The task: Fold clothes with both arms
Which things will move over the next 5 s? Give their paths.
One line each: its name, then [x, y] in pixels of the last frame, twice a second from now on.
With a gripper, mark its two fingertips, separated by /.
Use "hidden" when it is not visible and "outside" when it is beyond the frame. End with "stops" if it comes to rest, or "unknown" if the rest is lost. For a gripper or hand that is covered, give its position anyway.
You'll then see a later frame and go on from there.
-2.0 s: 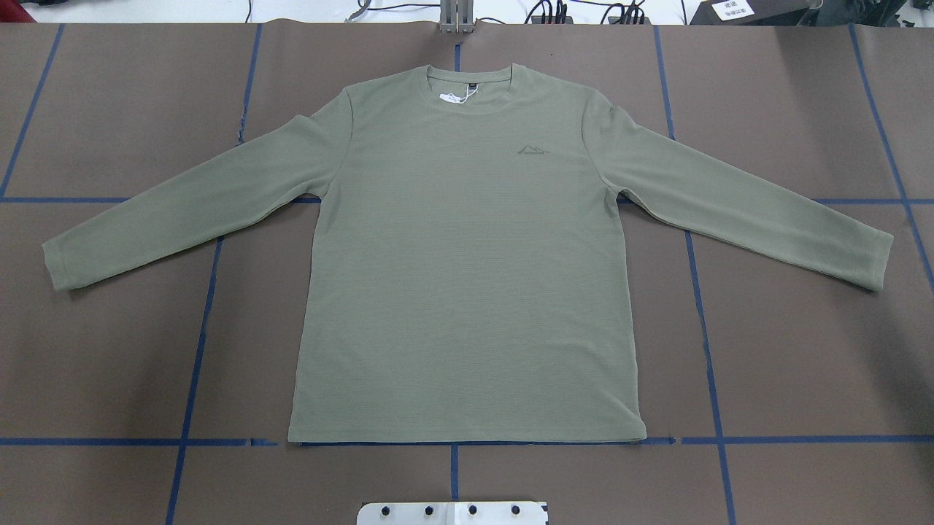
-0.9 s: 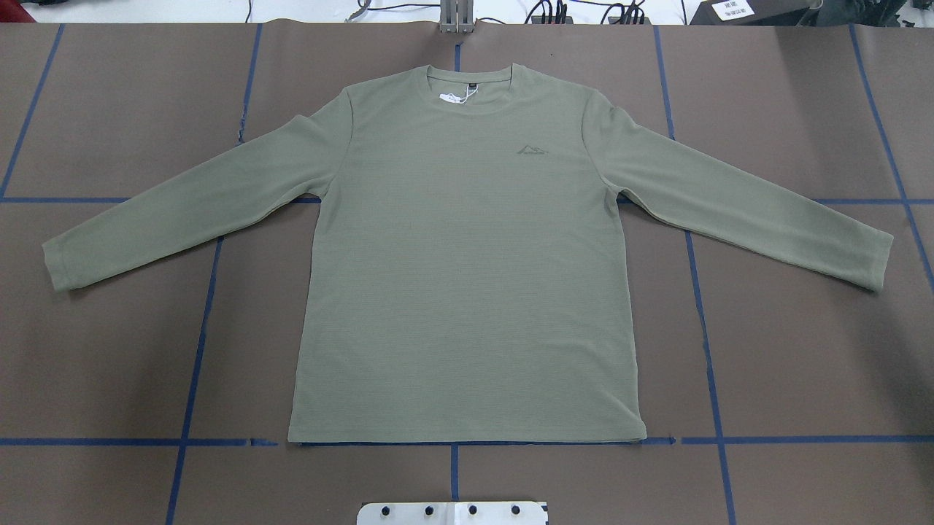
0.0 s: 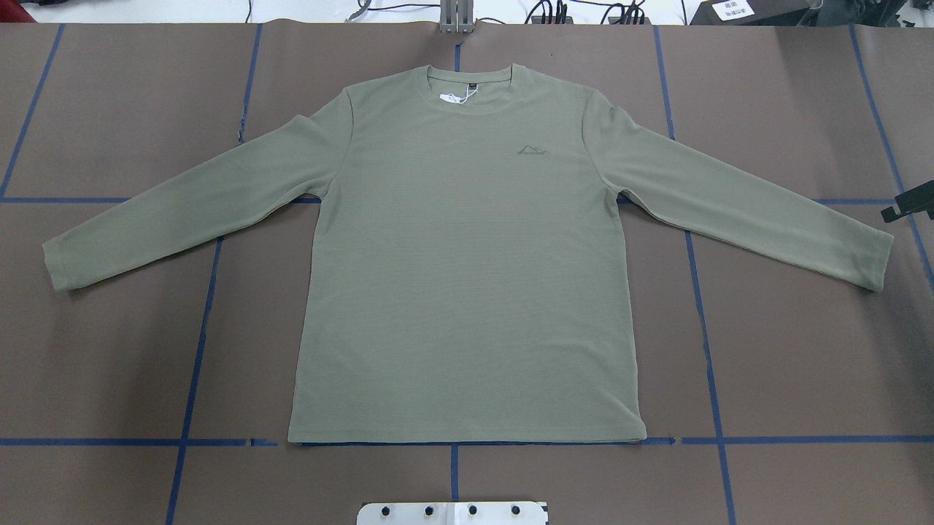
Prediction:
green long-sleeve shirt: [467, 248] [467, 248] [467, 248] [467, 248] [467, 248] [466, 248] [454, 249] [442, 249] [435, 250] [429, 252] [426, 252]
robot's right gripper: [886, 219]/[928, 216] [854, 220]/[896, 221] [859, 229]/[898, 232] [865, 238]/[900, 241] [874, 239]/[881, 240] [866, 225]/[867, 225] [783, 195]/[784, 195] [625, 146]/[627, 147] [453, 135]/[455, 136] [350, 151]/[351, 152] [327, 145]/[328, 146]

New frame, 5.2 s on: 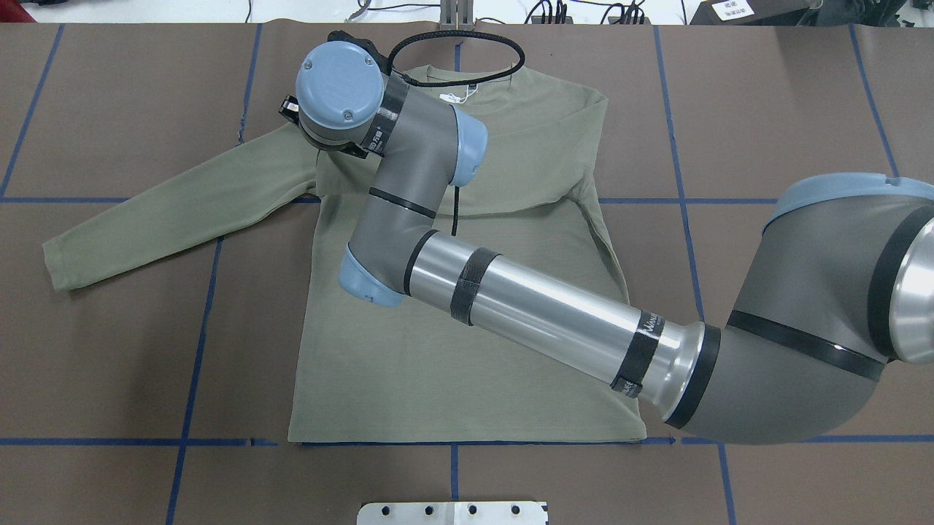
robot's left gripper: outside outside outside outside outside/[27, 202] [18, 214]/[57, 213] [24, 216]/[64, 213] [29, 223]/[71, 221] [34, 244]/[74, 242] [43, 249]/[75, 248] [58, 251]/[65, 251]
robot's right gripper: [325, 140]/[326, 140] [324, 127]/[326, 128] [302, 114]/[333, 131] [290, 112]/[342, 141] [361, 115]/[412, 146] [481, 127]/[530, 155] [594, 134]/[643, 160] [627, 141]/[676, 166] stops

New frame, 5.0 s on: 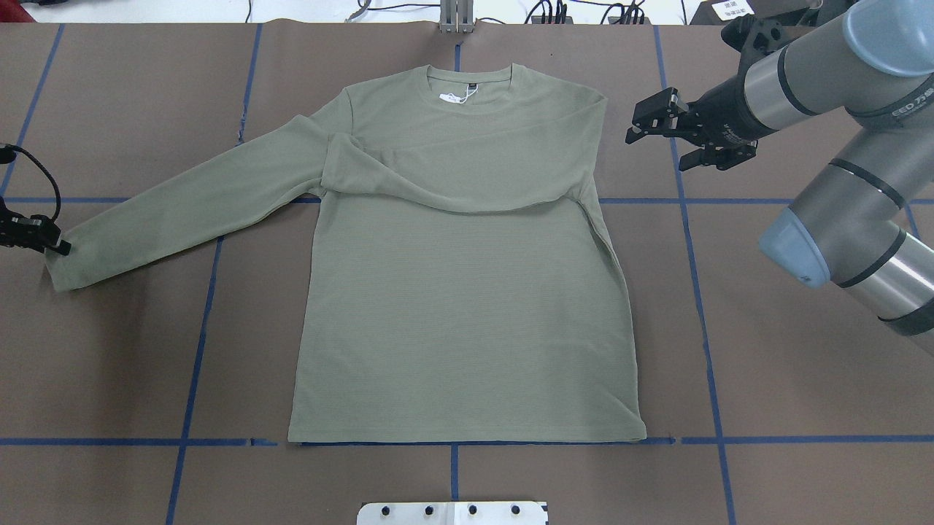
green long-sleeve shirt: [426, 252] [429, 252] [445, 256] [459, 260] [467, 262] stops
robot's left gripper: [59, 251]/[65, 251] [79, 239]/[80, 239] [200, 168]/[201, 168] [407, 100]/[408, 99] [558, 117]/[559, 116] [586, 147]/[587, 146] [603, 151]/[604, 150] [602, 167]/[616, 155] [594, 183]/[631, 155] [514, 207]/[551, 181] [417, 225]/[455, 200]
robot's right gripper: [629, 140]/[678, 165] [631, 143]/[680, 167] [686, 158]/[736, 177] [769, 165]/[821, 178] [801, 176]/[852, 187] [814, 180]/[865, 191] [816, 181]/[867, 192] [814, 180]/[865, 191] [796, 175]/[846, 192] [712, 217]/[758, 243] [630, 308]/[674, 338]

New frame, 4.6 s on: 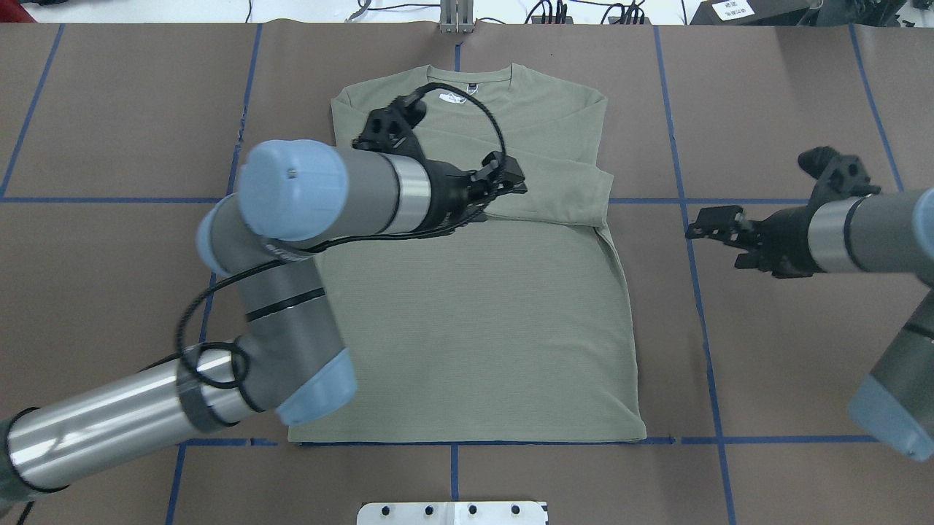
robot's left gripper: [486, 212]/[523, 186] [414, 226]/[451, 201] [410, 220]/[447, 194] [408, 215]/[446, 188] [408, 213]/[445, 187] [407, 213]/[444, 187] [406, 212]/[443, 186] [394, 228]/[430, 201] [350, 293]/[385, 268] [325, 338]/[363, 315] [300, 378]/[339, 356]
robot's right gripper: [691, 233]/[736, 260] [621, 330]/[665, 359] [610, 396]/[652, 424] [616, 414]/[652, 443] [620, 420]/[651, 447] [626, 425]/[645, 443] [633, 431]/[636, 434] [631, 433]/[633, 434] [630, 438]/[631, 439] [625, 441]/[626, 442] [622, 440]/[623, 441]

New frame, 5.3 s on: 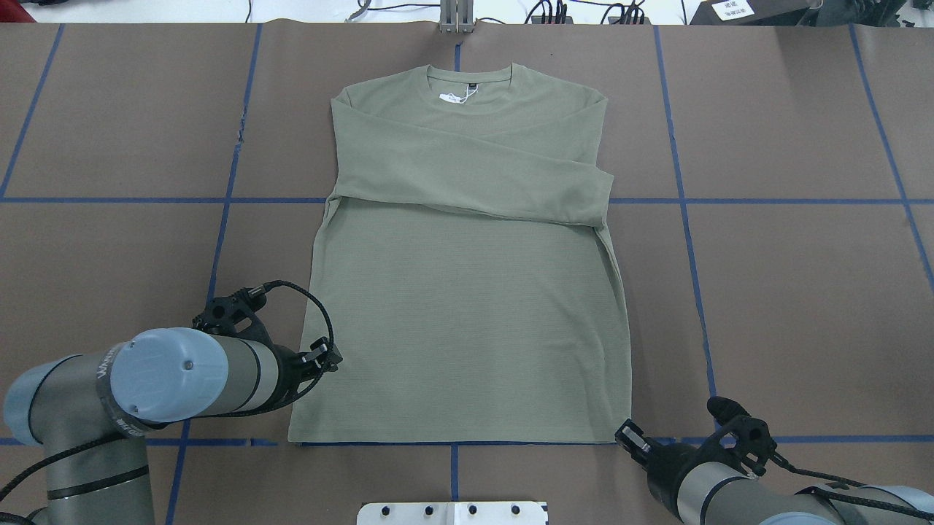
green long-sleeve shirt: [467, 262] [467, 262] [467, 262] [467, 262] [467, 263] [466, 280] [464, 302] [464, 287] [464, 260] [461, 228] [459, 217]
robot's left gripper: [295, 389]/[332, 366] [288, 402]/[323, 380] [279, 427]/[315, 405] [284, 442]/[317, 423] [301, 436]/[303, 435] [307, 474]/[309, 473] [310, 516]/[313, 515] [308, 466]/[310, 465] [301, 358]/[303, 357] [299, 253]/[301, 252] [289, 182]/[290, 182]
robot's right gripper: [622, 436]/[623, 437] [622, 434]/[623, 435] [624, 434]/[625, 435] [624, 433]/[625, 434] [625, 433]/[626, 434] [627, 439]/[628, 440] [646, 461]/[647, 462] [655, 424]/[656, 425] [639, 352]/[641, 353] [610, 225]/[611, 226] [603, 133]/[604, 134]

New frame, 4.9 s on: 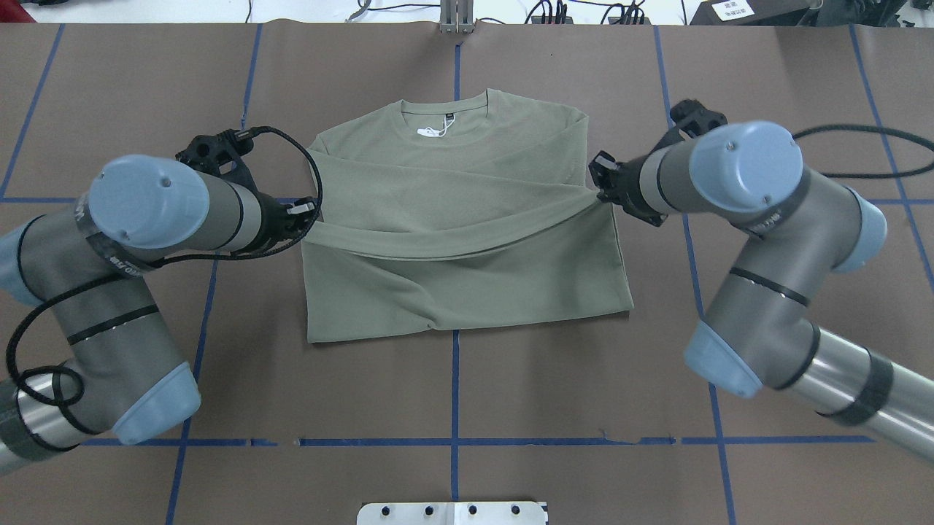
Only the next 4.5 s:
green long-sleeve shirt: [460, 220] [457, 208] [455, 195] stops
robot's left gripper: [292, 196]/[294, 195] [292, 145]/[293, 145] [299, 134]/[300, 134] [300, 134]/[302, 133] [296, 137]/[303, 134] [298, 134]/[309, 128] stops
robot's right gripper: [603, 148]/[604, 149] [590, 106]/[591, 107] [585, 99]/[586, 100] [588, 100]/[589, 101] [579, 97]/[587, 104] [577, 96]/[592, 108] [609, 166]/[628, 181] [612, 218]/[637, 240] [599, 231]/[624, 251] [602, 251]/[606, 254]

